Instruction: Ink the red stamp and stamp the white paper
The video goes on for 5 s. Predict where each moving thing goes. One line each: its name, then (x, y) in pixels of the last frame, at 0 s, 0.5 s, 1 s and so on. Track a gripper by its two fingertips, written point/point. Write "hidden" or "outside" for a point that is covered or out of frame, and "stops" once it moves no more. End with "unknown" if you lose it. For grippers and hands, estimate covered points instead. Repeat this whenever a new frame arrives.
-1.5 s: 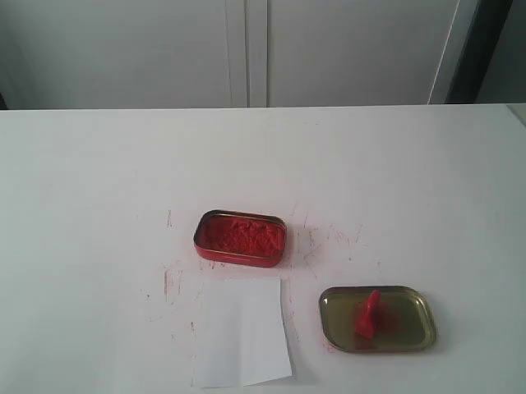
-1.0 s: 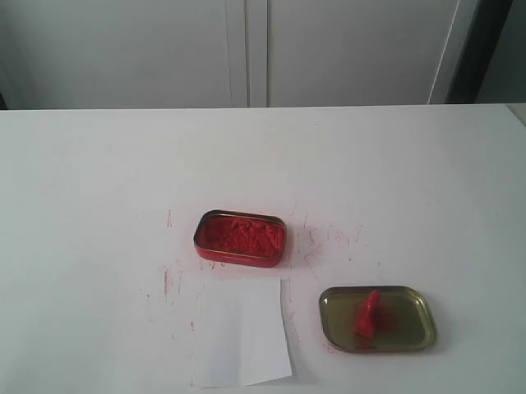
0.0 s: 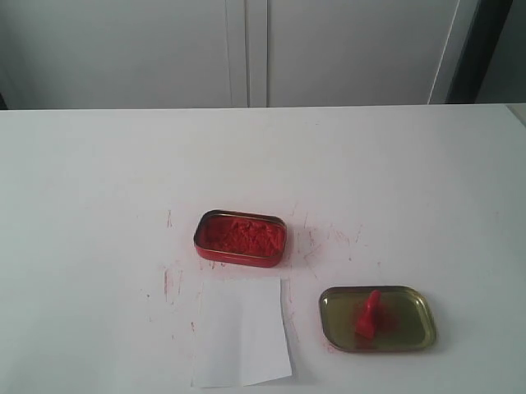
robot's right gripper: outside outside outside outside outside outside outside (459, 260)/(459, 260) (389, 278)/(389, 278) (376, 293)/(376, 293) (370, 287)/(393, 297)

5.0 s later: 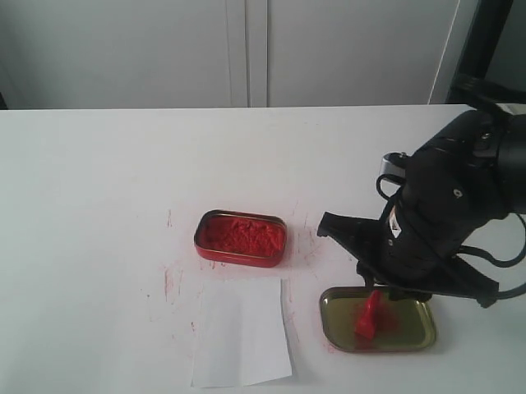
red stamp: (367, 315) (367, 318) (366, 321) (365, 319) (359, 295) (349, 269) (317, 231) (276, 222) (263, 230) (263, 235) (263, 235)
robot's right gripper: (370, 287)/(393, 297) (362, 297)/(390, 311) (358, 310)/(385, 323) (362, 316)/(377, 323) (365, 314)/(375, 319) (346, 270)/(356, 274) (317, 229)/(327, 231) (273, 227)/(282, 228) (259, 232)/(268, 232) (259, 239)/(268, 239) (263, 253)/(272, 252)

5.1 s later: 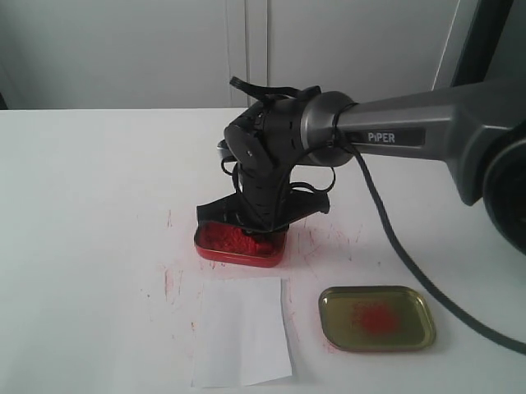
red stamp: (263, 236) (263, 236) (264, 236) (264, 236) (264, 233) (263, 228) (260, 217) (261, 218) (261, 216) (264, 232) (257, 264)
red ink paste tin: (240, 238) (240, 239) (240, 239) (240, 240) (240, 238) (238, 235) (236, 228) (240, 230) (243, 233) stops
robot's right gripper: (264, 254)/(272, 253) (265, 256)/(273, 255) (264, 253)/(272, 250) (260, 241)/(268, 239) (259, 236)/(267, 234) (259, 235)/(267, 233) (254, 218)/(262, 216) (258, 221)/(267, 219) (261, 221)/(269, 219) (258, 233)/(267, 229) (256, 273)/(265, 269)

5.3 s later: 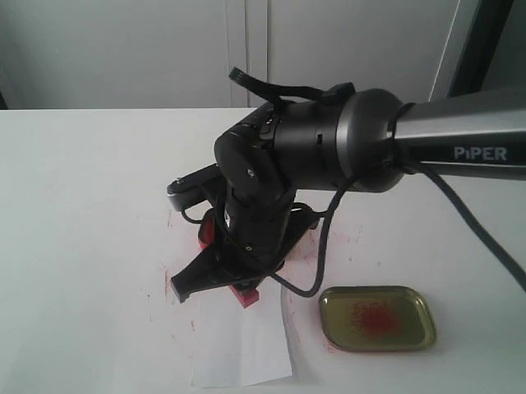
red stamp: (244, 288) (240, 298) (234, 296) (232, 301) (232, 303) (232, 303) (232, 303) (232, 303) (247, 276) (239, 251) (243, 238)
white paper sheet: (242, 332) (242, 332) (242, 332) (240, 330) (239, 330) (239, 330) (239, 330) (238, 331) (251, 328) (255, 332) (255, 332)
robot's right gripper: (241, 290)/(250, 284) (238, 303)/(246, 298) (230, 298)/(238, 293) (230, 316)/(238, 311) (231, 318)/(239, 313) (232, 321)/(240, 316) (231, 319)/(239, 314) (226, 307)/(235, 303) (243, 279)/(252, 278) (235, 255)/(244, 255) (238, 243)/(248, 243)

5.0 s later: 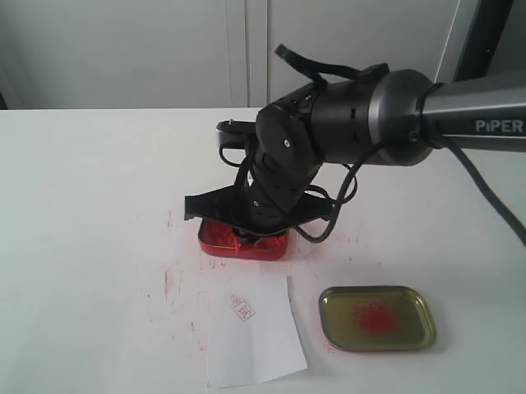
red stamp: (243, 237) (233, 231) (198, 244) (177, 271) (186, 269) (189, 268) (194, 268) (196, 267) (197, 266) (200, 267) (202, 269)
robot's right gripper: (239, 243)/(249, 242) (227, 238)/(235, 238) (181, 252)/(189, 255) (162, 275)/(170, 278) (169, 271)/(177, 274) (173, 268)/(181, 272) (167, 260)/(191, 276) (180, 251)/(207, 270) (182, 249)/(208, 269) (183, 248)/(210, 267) (186, 232)/(208, 242)

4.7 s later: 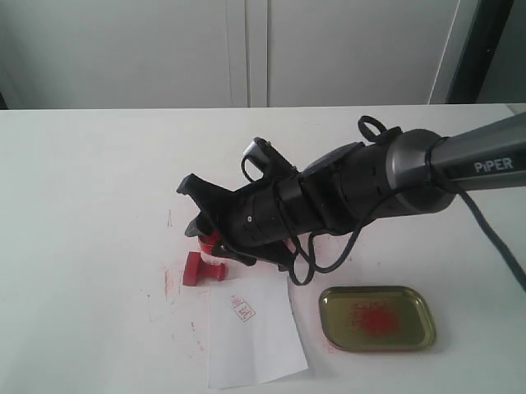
robot's right gripper: (180, 235)/(207, 254) (196, 243)/(202, 245) (211, 253)/(211, 253) (252, 267)/(252, 267) (315, 257)/(315, 257) (375, 243)/(375, 243) (446, 227)/(446, 227) (451, 227)/(452, 227) (467, 199)/(467, 199) (489, 216)/(489, 216) (492, 216)/(492, 216)

